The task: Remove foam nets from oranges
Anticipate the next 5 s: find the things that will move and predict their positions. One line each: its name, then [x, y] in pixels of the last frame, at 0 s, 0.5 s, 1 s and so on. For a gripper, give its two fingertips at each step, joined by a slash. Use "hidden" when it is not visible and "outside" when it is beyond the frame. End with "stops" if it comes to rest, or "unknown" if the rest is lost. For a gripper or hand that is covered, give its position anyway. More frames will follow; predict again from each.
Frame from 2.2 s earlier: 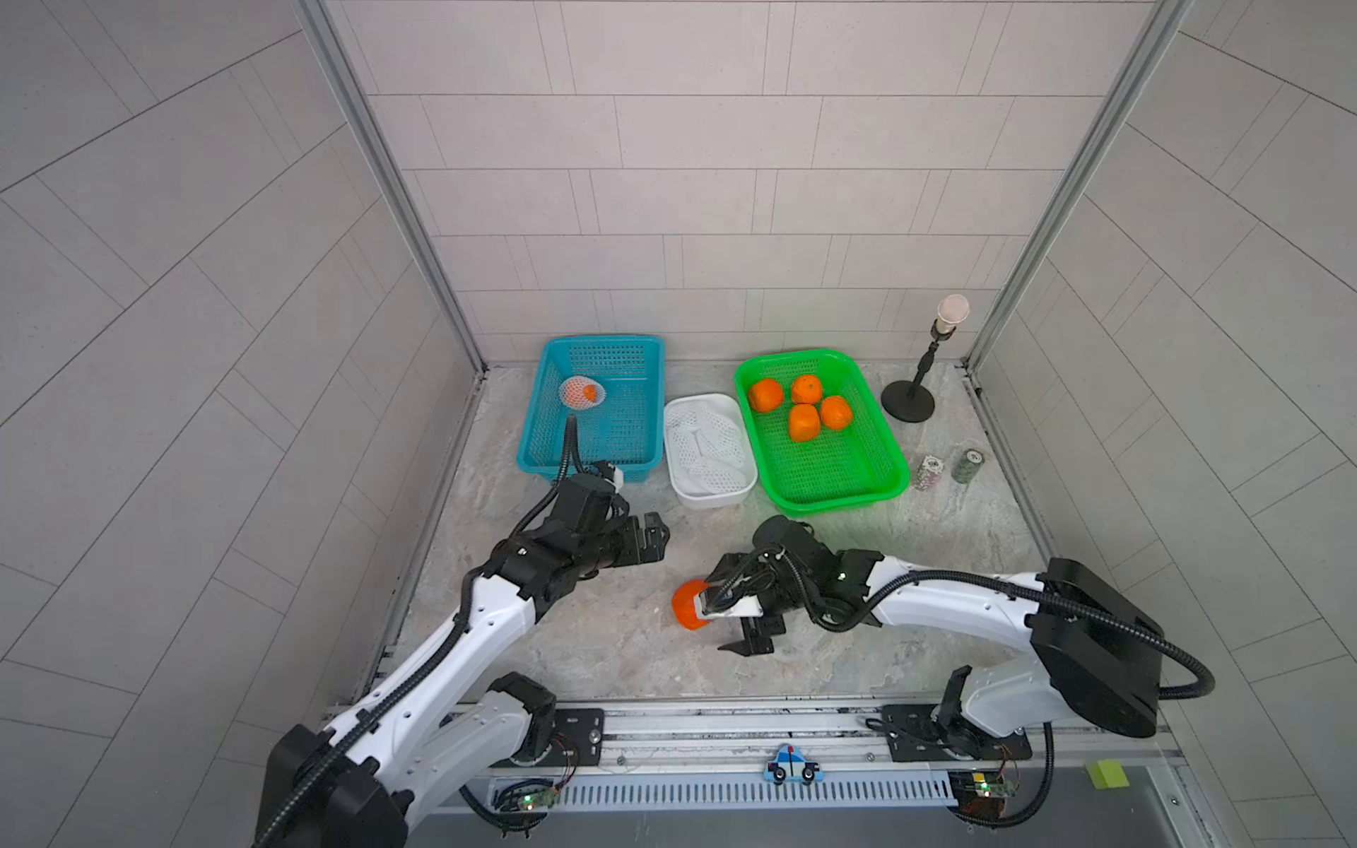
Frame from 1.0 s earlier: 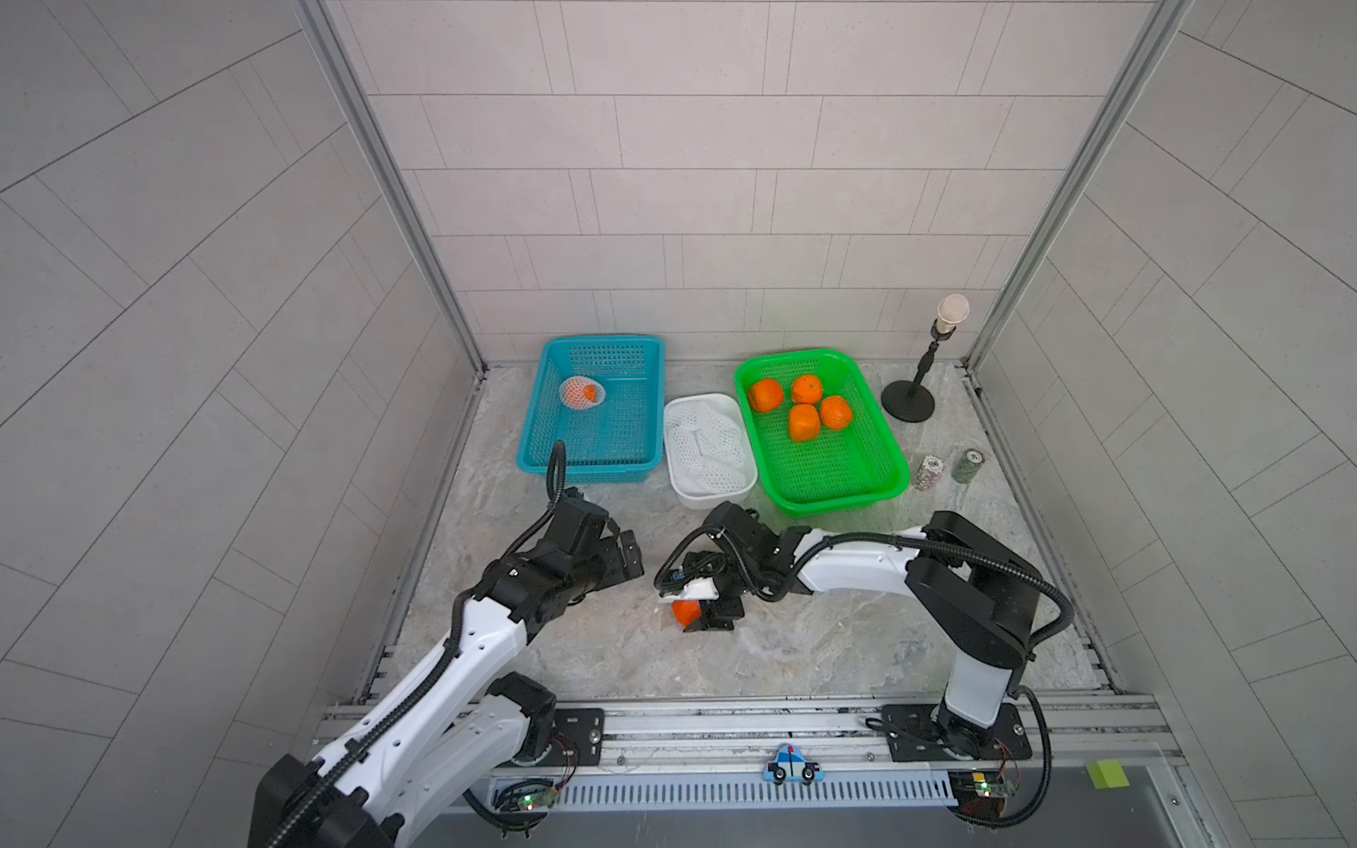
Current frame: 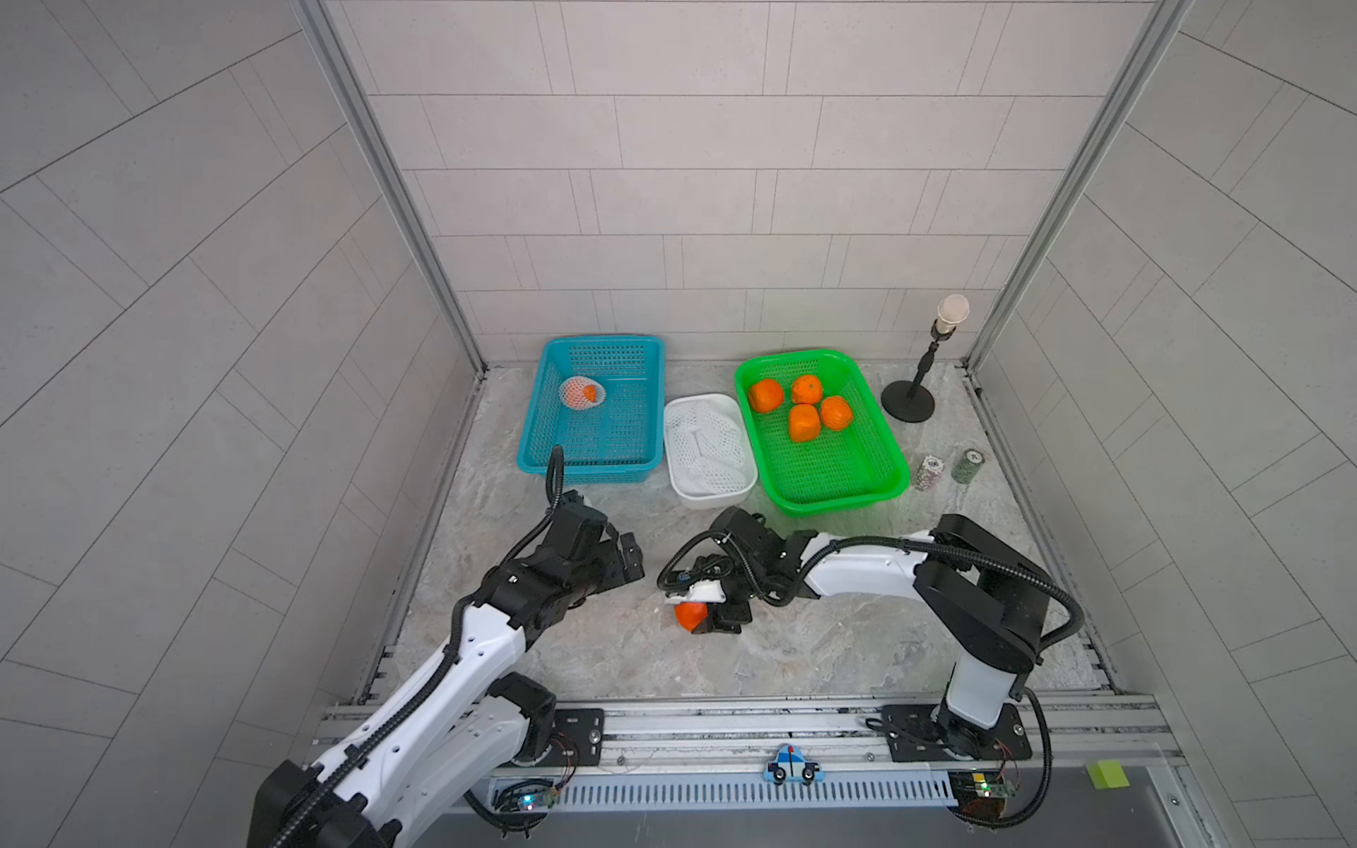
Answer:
orange: [693, 613] [693, 589] [749, 468] [794, 417] [782, 419] [779, 421] [778, 425] stops
left gripper: [642, 575]/[632, 534] [642, 573]/[632, 532] [644, 545]/[632, 504] [673, 500]/[667, 459] [676, 496]/[672, 454] [675, 496]/[670, 454] [676, 498]/[670, 455] [676, 498]/[670, 454] [676, 498]/[670, 455] [675, 498]/[669, 456] [655, 477]/[651, 435]
right gripper: [693, 634]/[681, 594] [691, 608]/[681, 570] [735, 489]/[746, 447] [782, 445]/[779, 411] [762, 435]/[762, 402] [757, 432]/[756, 401] [759, 436]/[756, 404] [758, 434]/[755, 400] [754, 431]/[752, 398] [750, 428]/[748, 393] [755, 448]/[752, 411]

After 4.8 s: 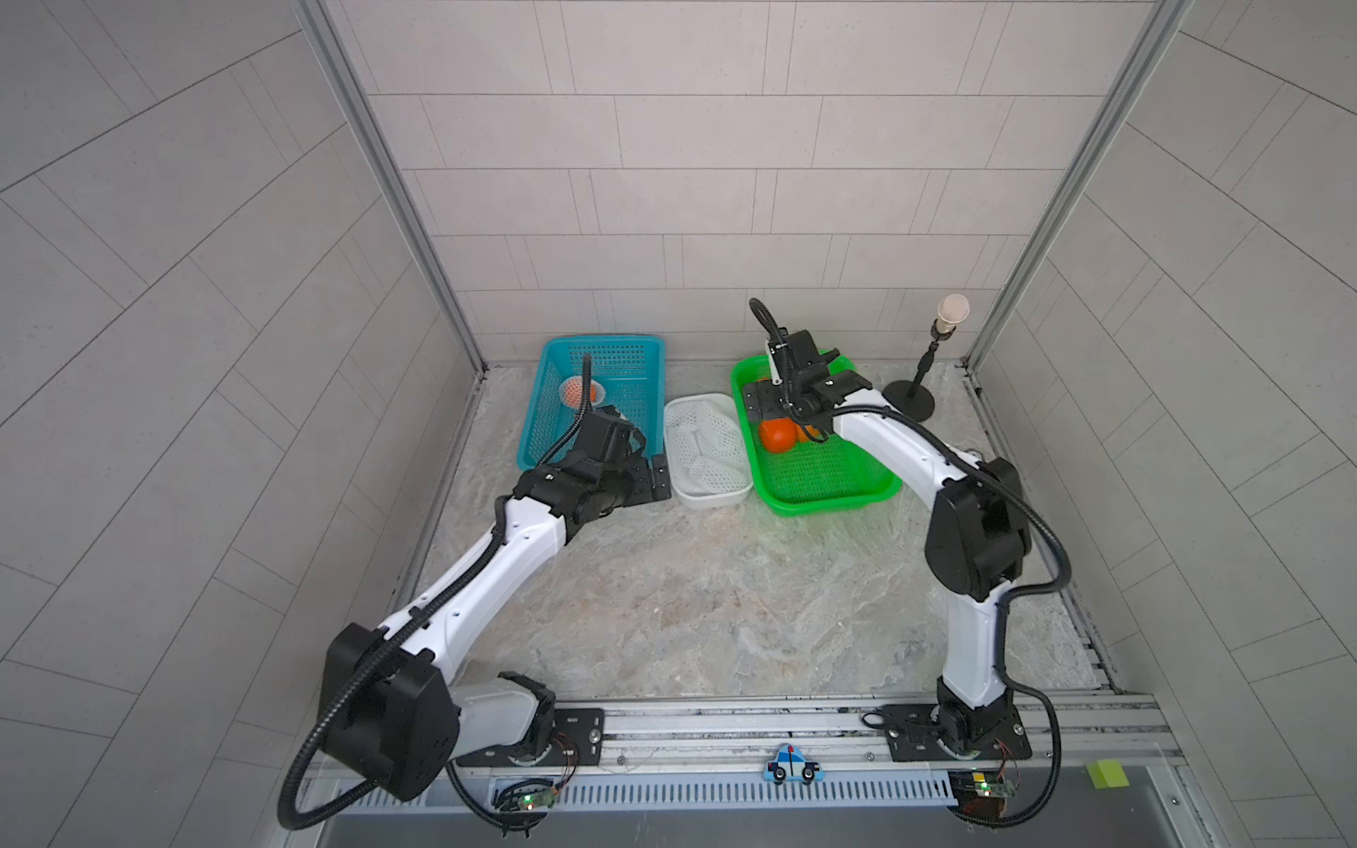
left gripper: [670, 498]/[666, 456] [632, 445]/[630, 405] [630, 411]/[632, 375] [619, 387]/[616, 354] [623, 379]/[619, 348] [615, 387]/[610, 357] stops
right gripper: [749, 420]/[746, 384] [765, 490]/[761, 452] [772, 505]/[768, 464] [758, 508]/[752, 469] [740, 513]/[732, 475] [734, 516]/[725, 479] [734, 517]/[723, 479] [740, 524]/[729, 488] stops

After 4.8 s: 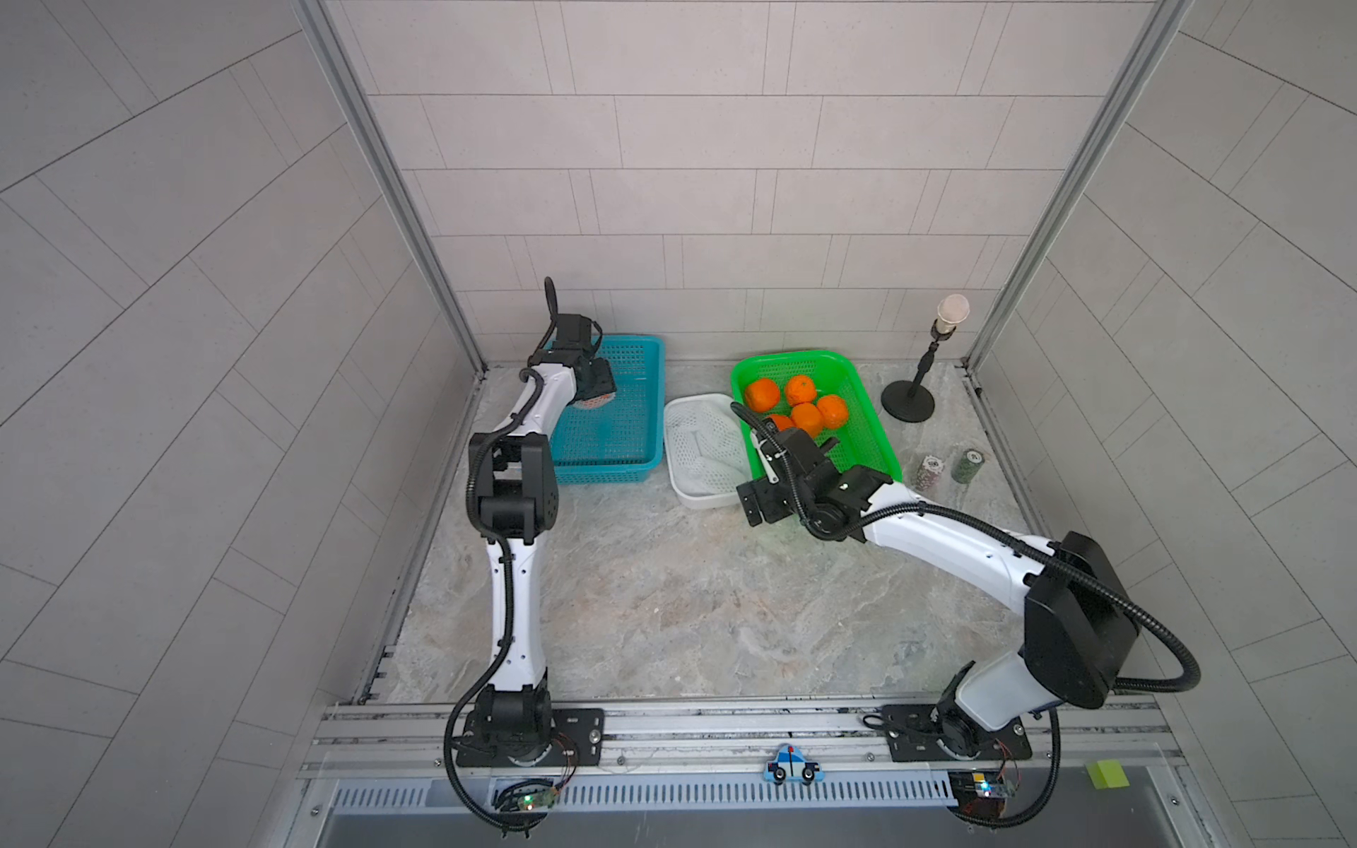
orange: [594, 392] [598, 401] [620, 446] [653, 509] [678, 579] [689, 597] [700, 615] [697, 619] [692, 619] [693, 618] [698, 606]
white foam net: [592, 394] [596, 401] [618, 447] [651, 511] [676, 581] [687, 599] [698, 617] [695, 620] [690, 618] [691, 615] [696, 604]
left gripper: [615, 392]/[608, 365] [619, 396]/[608, 369] [639, 440]/[628, 411] [670, 505]/[664, 475] [695, 579]/[689, 547] [707, 599]/[703, 567] [719, 619]/[716, 587] [718, 623]/[718, 589] [713, 622]/[718, 582] [714, 618]/[720, 576] [718, 604]/[722, 561]
right gripper: [749, 524]/[738, 485] [753, 522]/[740, 483] [739, 553]/[741, 506] [732, 591]/[738, 534] [736, 606]/[738, 551] [740, 611]/[742, 555] [743, 616]/[746, 559] [745, 618]/[748, 561] [746, 619]/[749, 562] [748, 618]/[750, 562] [741, 639]/[743, 582]

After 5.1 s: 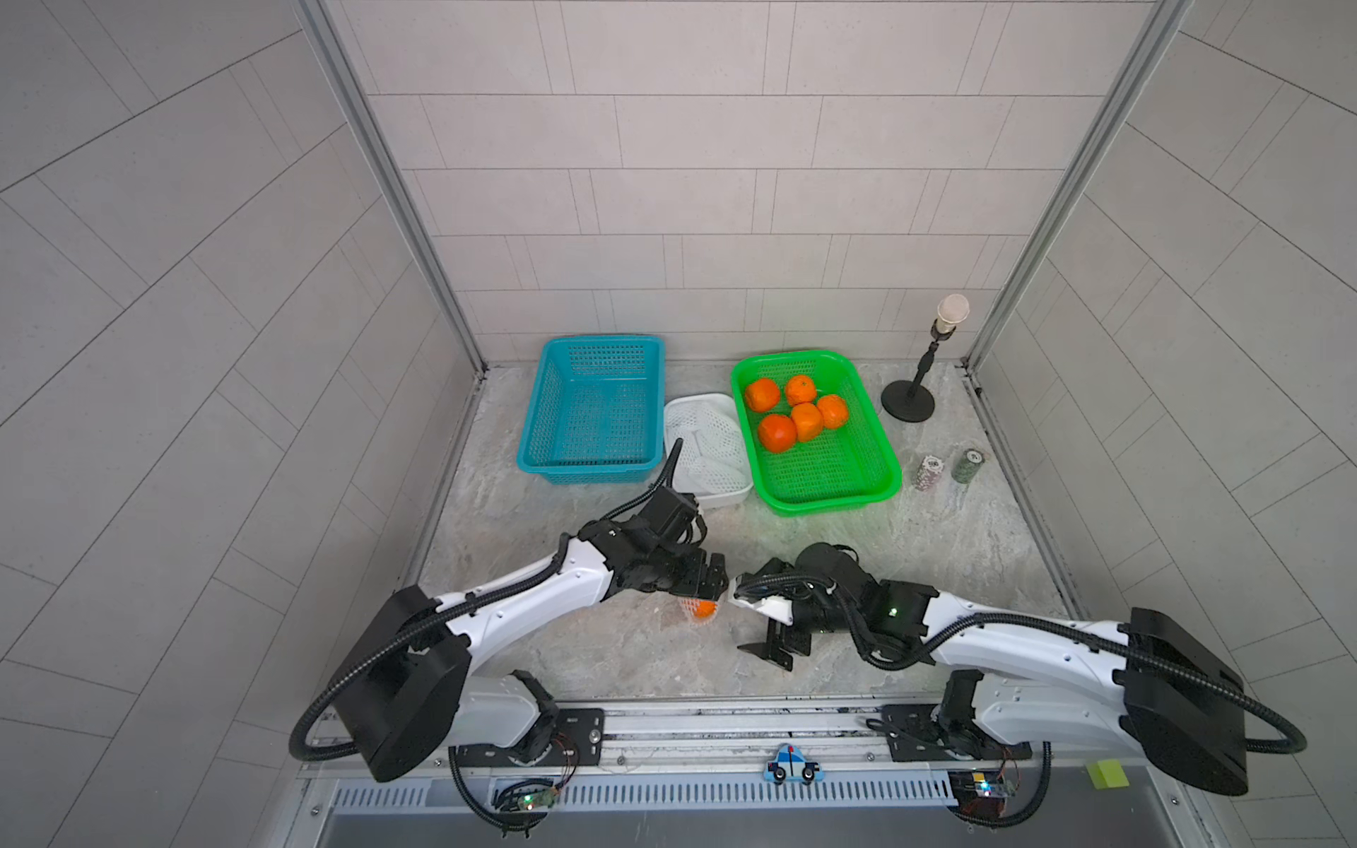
orange: [700, 602] [701, 594] [702, 581] [702, 576] [702, 575] [702, 580] [703, 586] stops
white foam net: [698, 600] [700, 593] [702, 584] [702, 579] [702, 577] [700, 580] [700, 583] [704, 583] [716, 565] [723, 546] [721, 551]
left gripper: [719, 600]/[723, 555] [710, 588]/[713, 543] [698, 576]/[696, 533] [681, 571]/[680, 533] [666, 566]/[670, 534] [666, 564]/[670, 534] [663, 564]/[668, 533] [652, 566]/[659, 530] [645, 574]/[663, 532] [702, 580]/[680, 546] [712, 561]/[691, 533]
right gripper: [738, 647]/[740, 589] [724, 629]/[728, 573] [712, 615]/[718, 561] [700, 603]/[707, 555] [689, 591]/[695, 549] [690, 581]/[693, 555] [694, 575]/[694, 559] [697, 569]/[697, 558] [711, 552]/[713, 544] [714, 531]/[719, 523] [713, 536]/[717, 527]

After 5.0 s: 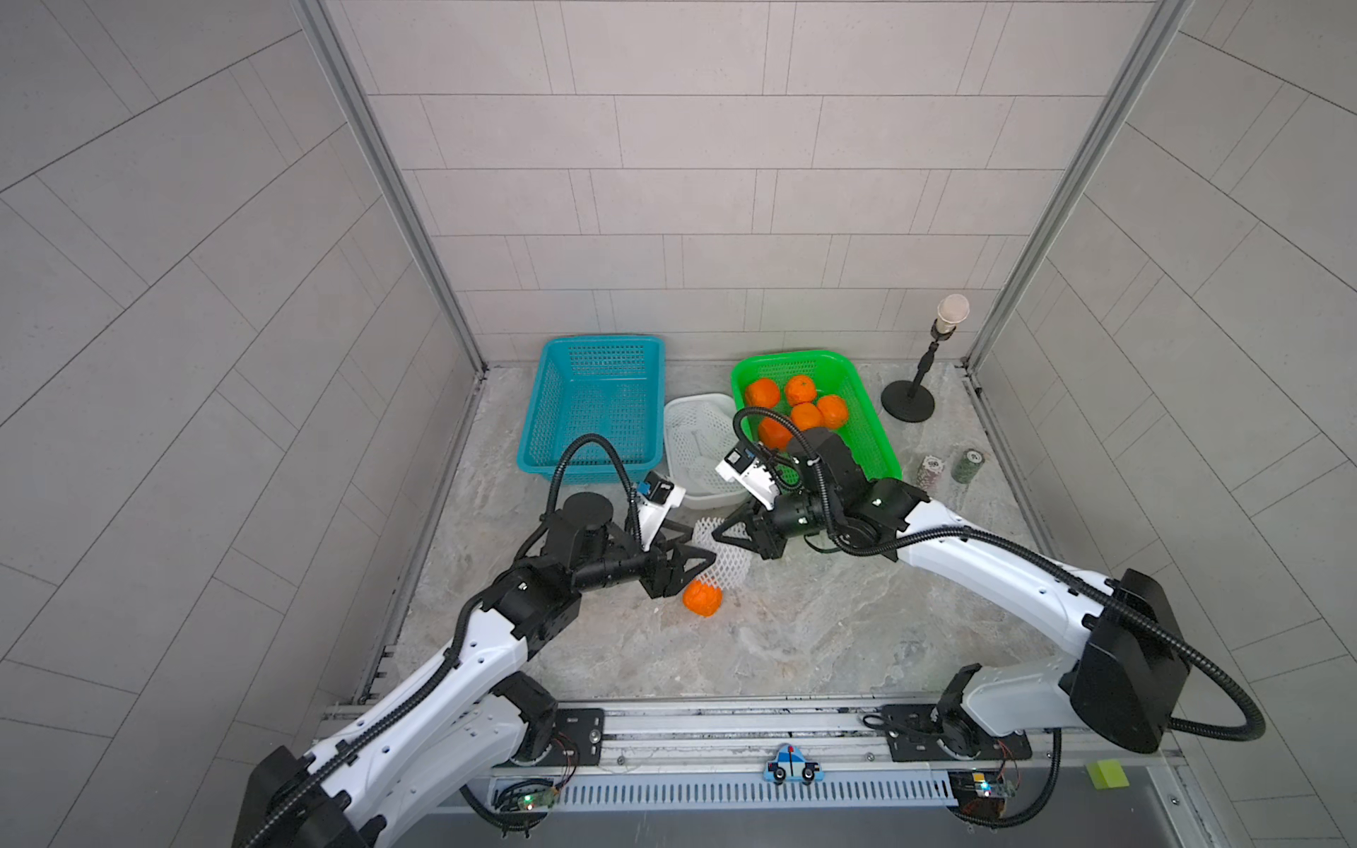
white foam net: [721, 551] [717, 551] [718, 514] [718, 475] [713, 460] stops
left gripper: [712, 560]/[691, 532] [704, 554]/[697, 543] [706, 517]/[703, 507] [712, 474]/[708, 464] [716, 457]/[713, 447] [720, 458]/[717, 445] [725, 448]/[717, 425] [716, 461]/[707, 431] [696, 496]/[688, 459] [676, 530]/[669, 488] [652, 555]/[646, 515]
right gripper: [712, 536]/[717, 528] [711, 542]/[715, 531] [771, 553]/[753, 525] [803, 552]/[774, 516] [803, 548]/[775, 512] [801, 549]/[774, 513] [800, 549]/[772, 513] [782, 563]/[760, 525] [751, 590]/[739, 547] [719, 617]/[718, 569] [706, 619]/[703, 570]

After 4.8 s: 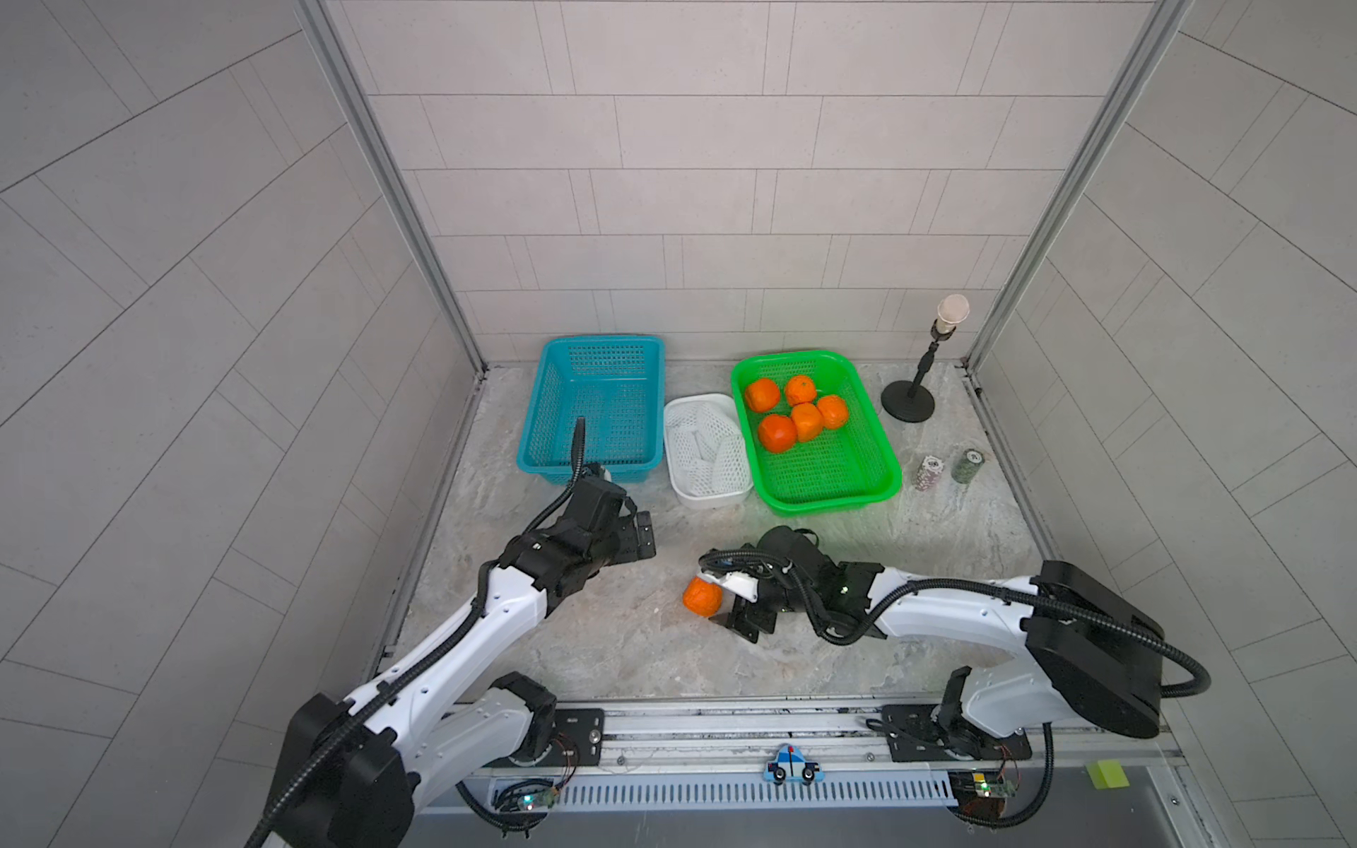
orange: [702, 596] [702, 596] [702, 597] [701, 595] [712, 573] [763, 501] [797, 452] [794, 457] [789, 478] stops
left gripper: [655, 555]/[649, 513] [646, 554]/[640, 518] [639, 563]/[632, 528] [643, 572]/[637, 533] [654, 563]/[649, 522] [673, 536]/[670, 494] [694, 514]/[692, 471] stops
right gripper: [710, 619]/[706, 568] [698, 618]/[695, 573] [688, 616]/[689, 577] [685, 611]/[687, 577] [696, 588]/[702, 556] [748, 517]/[758, 485] [786, 474]/[784, 444] [781, 474]/[773, 445] [774, 485]/[768, 457] [770, 485]/[764, 456] [763, 485]/[757, 452]

